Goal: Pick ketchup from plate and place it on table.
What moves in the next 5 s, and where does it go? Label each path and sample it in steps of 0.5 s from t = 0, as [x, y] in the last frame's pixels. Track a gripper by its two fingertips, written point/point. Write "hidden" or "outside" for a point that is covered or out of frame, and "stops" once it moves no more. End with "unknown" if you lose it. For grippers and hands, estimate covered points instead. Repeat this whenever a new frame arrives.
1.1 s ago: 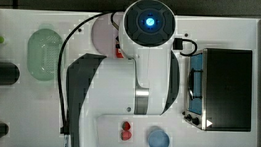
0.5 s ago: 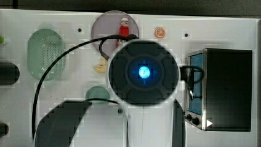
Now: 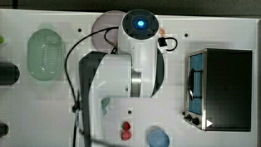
red ketchup bottle: hidden [122, 39] hidden hidden [117, 37] [120, 36] [122, 34] hidden hidden hidden [147, 67]
gripper: [141, 72]/[120, 61] [137, 70]/[118, 66] [134, 53]/[115, 50] [132, 47]/[115, 46] [132, 52]/[116, 51] [129, 48]/[116, 47] [128, 46]/[117, 46] [132, 47]/[119, 46] [141, 40]/[125, 37] [152, 63]/[137, 57] [147, 85]/[134, 79]

